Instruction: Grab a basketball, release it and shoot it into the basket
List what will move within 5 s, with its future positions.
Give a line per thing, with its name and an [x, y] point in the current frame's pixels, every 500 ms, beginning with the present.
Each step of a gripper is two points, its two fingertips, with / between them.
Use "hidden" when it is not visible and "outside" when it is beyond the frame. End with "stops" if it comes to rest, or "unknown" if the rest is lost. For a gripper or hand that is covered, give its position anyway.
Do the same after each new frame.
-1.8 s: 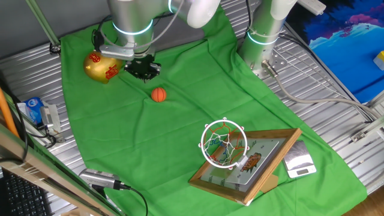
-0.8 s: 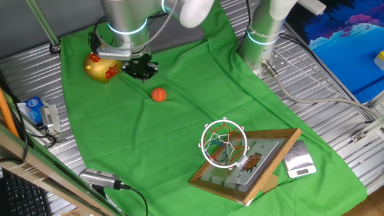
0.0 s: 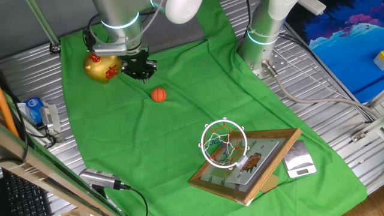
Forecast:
gripper: [144, 82]/[144, 82] [146, 81]/[146, 81] [145, 82]/[145, 82] [146, 81]/[146, 81] [145, 82]/[145, 82] [149, 82]/[148, 82] [159, 81]/[150, 82] [162, 84]/[147, 86] [162, 87]/[148, 89] [161, 88]/[145, 90] [161, 89]/[137, 93]

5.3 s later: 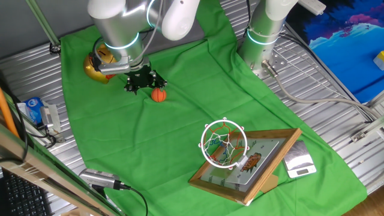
gripper: [161, 90]/[136, 93] [161, 90]/[137, 94] [160, 91]/[139, 93] [161, 90]/[138, 94] [165, 90]/[140, 94] [170, 90]/[146, 93] [169, 91]/[146, 94] [167, 92]/[148, 95] [165, 93]/[150, 95] [163, 94]/[152, 94] [159, 92]/[148, 92]

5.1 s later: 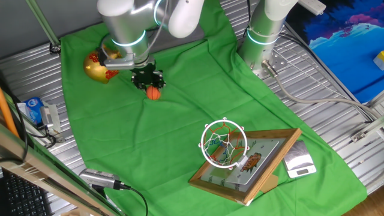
small orange basketball: [154, 93] [145, 94] [138, 94] [139, 93] [139, 93] [139, 93] [139, 93] [139, 94] [139, 94] [143, 97] [150, 106]
gripper: [158, 91]/[147, 91] [149, 90]/[137, 91] [144, 91]/[132, 92] [144, 91]/[132, 92] [145, 91]/[133, 92] [144, 91]/[133, 91] [144, 92]/[132, 91] [144, 91]/[133, 91] [144, 91]/[133, 91] [147, 94]/[135, 94] [157, 103]/[145, 103]

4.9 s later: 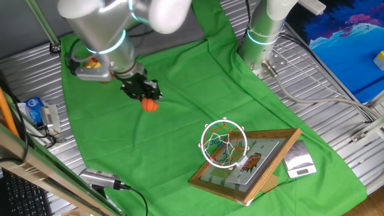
small orange basketball: [149, 104] [154, 113] [155, 115] [156, 116] [156, 116] [157, 116] [157, 116] [160, 115] [168, 115] [181, 118] [185, 123]
gripper: [157, 102]/[144, 101] [161, 111]/[148, 110] [162, 113]/[150, 112] [162, 113]/[150, 112] [162, 113]/[150, 113] [162, 112]/[150, 113] [162, 112]/[150, 114] [163, 112]/[150, 114] [175, 111]/[162, 113] [190, 116]/[176, 117] [192, 119]/[178, 120]

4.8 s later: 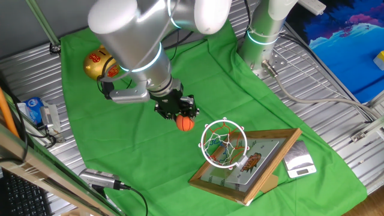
small orange basketball: [185, 122] [185, 123] [184, 123] [184, 123] [188, 124] [196, 125] [205, 131] [211, 135] [214, 137] stops
gripper: [192, 119]/[178, 120] [192, 120]/[178, 121] [191, 120]/[178, 121] [191, 119]/[178, 121] [194, 120]/[180, 121] [203, 122]/[189, 123] [213, 127]/[198, 126] [220, 133]/[205, 131] [222, 135]/[208, 133] stops

